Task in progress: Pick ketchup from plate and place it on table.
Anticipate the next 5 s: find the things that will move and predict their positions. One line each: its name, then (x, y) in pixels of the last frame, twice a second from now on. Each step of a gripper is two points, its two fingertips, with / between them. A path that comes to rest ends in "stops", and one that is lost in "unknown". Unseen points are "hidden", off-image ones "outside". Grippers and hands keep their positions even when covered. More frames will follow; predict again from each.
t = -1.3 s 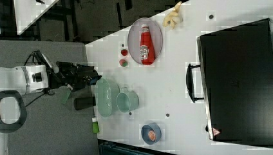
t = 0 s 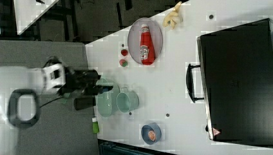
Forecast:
red ketchup bottle: (146, 46) (146, 46) (146, 46) (146, 46) (145, 46) (144, 47) (141, 47) (139, 47) (119, 50) (101, 55) (131, 69)
black robot gripper: (113, 87)/(105, 89) (129, 80)/(121, 80) (135, 66)/(128, 66) (142, 61)/(137, 60) (150, 58)/(146, 58) (156, 55)/(152, 55) (153, 56)/(149, 56) (150, 57)/(146, 57) (132, 62)/(127, 64) (116, 70)/(111, 74) (143, 84)/(138, 87)

